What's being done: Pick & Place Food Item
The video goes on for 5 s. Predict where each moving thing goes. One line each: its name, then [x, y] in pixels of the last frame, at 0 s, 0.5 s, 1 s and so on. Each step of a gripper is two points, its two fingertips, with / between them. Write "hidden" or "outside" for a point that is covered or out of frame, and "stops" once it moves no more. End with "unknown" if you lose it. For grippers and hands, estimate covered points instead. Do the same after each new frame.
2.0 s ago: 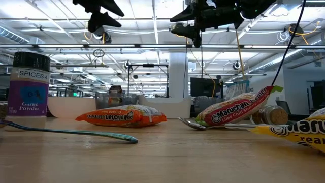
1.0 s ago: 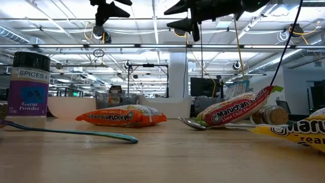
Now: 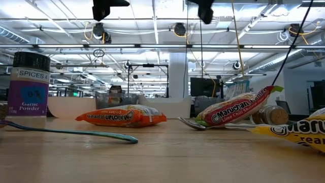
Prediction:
teal spoon: [292, 123] [292, 123] [292, 123] [292, 123] [292, 123] [292, 122] [292, 122] [292, 122] [291, 107] [287, 84] [248, 50]
robot's left gripper: [130, 3]/outside outside outside outside outside outside outside outside outside outside outside
robot's right gripper: outside [283, 9]/[271, 26] [310, 60]/[294, 73] [284, 87]/[275, 97] [281, 107]/[272, 113] [284, 116]/[274, 122] [281, 119]/[278, 120] [282, 120]/[282, 120] [286, 114]/[286, 114] [269, 86]/[269, 86] [228, 42]/[228, 42]

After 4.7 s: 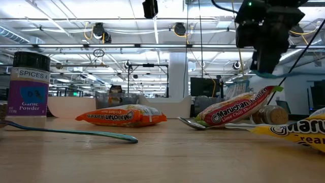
teal spoon: [286, 75] [222, 33] [187, 26] [169, 22] [166, 15] [164, 16] [164, 16] [160, 11] [152, 5] [146, 1] [146, 1]
robot's left gripper: outside outside [167, 22]/[173, 8] [157, 17]/[164, 6] [164, 22]/[170, 10] [165, 22]/[167, 18] [164, 24]/[164, 23] [163, 18]/[163, 18] [147, 4]/[147, 4] [140, 4]/[140, 3] [140, 4]/[140, 3]
robot's right gripper: [259, 71]/[259, 71] [211, 29]/[211, 29] [190, 31]/[190, 31] [181, 28]/[181, 28] [180, 21]/[180, 21] [180, 23]/[180, 23] [180, 22]/[180, 22] [180, 11]/[180, 20] outside/[186, 5] outside/[182, 4] outside/[173, 7]

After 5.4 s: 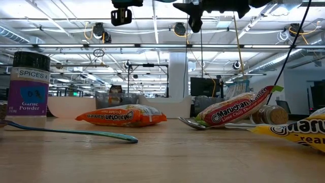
teal spoon: [145, 1] [147, 1] [155, 1] [167, 1] [157, 13] [151, 20] [148, 24] [146, 19] stops
robot's left gripper: [140, 5]/[140, 4] [141, 7]/[141, 6] [145, 4]/[145, 1] [159, 3]/outside outside [149, 6]/[150, 7] [149, 20]/[149, 21] [149, 28]/[150, 29] stops
robot's right gripper: outside/[173, 4] outside/[174, 2] outside/[174, 1] [174, 1]/[174, 1] [174, 21]/[174, 21] [170, 32]/[170, 32] [168, 33]/[168, 33] [166, 27]/[166, 27] [167, 25]/[167, 25] [167, 27]/[167, 27] [168, 31]/[168, 31]

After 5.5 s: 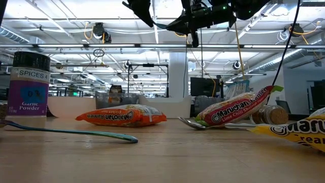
teal spoon: [148, 18] [148, 17] [148, 20] [149, 24] [149, 28] [150, 22] stops
robot's left gripper: [151, 25]/[153, 26] [152, 25]/[153, 26] [151, 25]/[152, 26] [154, 20]/[156, 22] outside [152, 11]/[154, 13] [147, 19]/[148, 22] [145, 22]/[146, 23] stops

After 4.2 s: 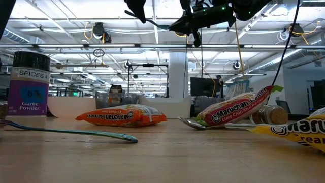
teal spoon: [149, 21] [149, 21] [149, 21] [151, 24] [156, 31] [163, 48] [165, 66] [168, 84] [167, 94] [166, 103] [164, 104]
robot's left gripper: [145, 22]/[146, 23] [145, 23]/[145, 23] [145, 23]/[145, 23] [147, 27]/[147, 27] [155, 34]/[156, 33] [163, 51]/[164, 50] [171, 71]/[171, 71] [166, 86]/[166, 86] [165, 97]/[166, 97] [164, 103]/[165, 103] [163, 107]/[164, 106]
robot's right gripper: [170, 28]/[170, 28] [170, 28]/[170, 28] [169, 22]/[170, 25] [178, 13]/[181, 21] [194, 10]/[196, 18] [202, 23]/[204, 31] [202, 24]/[204, 33] stops

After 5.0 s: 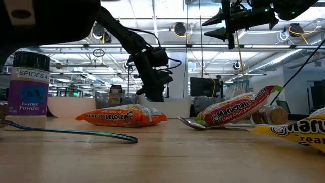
robot's left gripper: [163, 107]/[164, 106] [163, 106]/[164, 106] [165, 106]/[166, 106] [165, 108]/[166, 108] [164, 108]/[168, 106] [163, 63]/[167, 60] [134, 21]/[137, 15] [129, 28]/[130, 19] [103, 62]/[103, 53] [102, 80]/[107, 70] [97, 107]/[105, 99]
robot's right gripper: [202, 26]/[204, 34] [202, 26]/[204, 34] [202, 26]/[204, 34] [202, 26]/[204, 34] [202, 26]/[204, 34] [202, 28]/[204, 36] [201, 32]/[203, 40] [186, 37]/[188, 45] [171, 31]/[172, 40] [169, 26]/[169, 37] [173, 3]/[171, 15]

